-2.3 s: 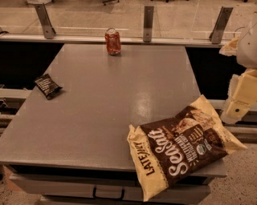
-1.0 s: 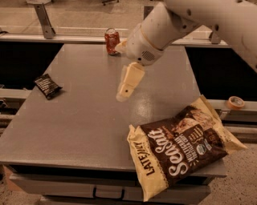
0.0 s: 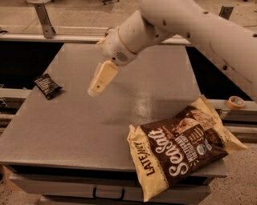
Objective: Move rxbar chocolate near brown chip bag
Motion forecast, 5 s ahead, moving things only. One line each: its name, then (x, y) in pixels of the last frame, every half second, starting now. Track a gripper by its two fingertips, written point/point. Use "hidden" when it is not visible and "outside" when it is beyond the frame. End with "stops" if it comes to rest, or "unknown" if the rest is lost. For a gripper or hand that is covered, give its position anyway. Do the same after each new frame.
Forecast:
black rxbar chocolate bar: (48, 86) (48, 86) (48, 86) (48, 86) (48, 86) (48, 86) (48, 85) (48, 84) (47, 84) (47, 84) (53, 77)
robot gripper with yellow fingers: (92, 93)/(98, 44) (56, 86)/(70, 46) (29, 92)/(50, 55) (34, 99)/(53, 63) (37, 101)/(54, 67) (38, 99)/(53, 70) (42, 94)/(51, 76) (44, 92)/(50, 80) (45, 91)/(50, 80) (45, 91)/(51, 81) (52, 84)/(57, 74)

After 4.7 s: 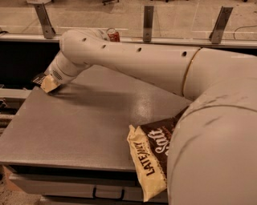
black rxbar chocolate bar: (47, 84) (54, 76) (58, 75) (75, 67) (105, 66) (132, 75) (147, 91) (152, 95) (155, 98) (155, 100) (155, 102)
robot gripper with yellow fingers: (45, 90)/(51, 81) (54, 83)/(58, 74) (59, 83)/(63, 73) (76, 74)/(80, 65) (106, 74)/(109, 64) (131, 83)/(135, 72) (145, 99)/(150, 88) (150, 103)/(155, 92) (148, 106)/(158, 90) (143, 109)/(161, 86) (138, 112)/(164, 82)

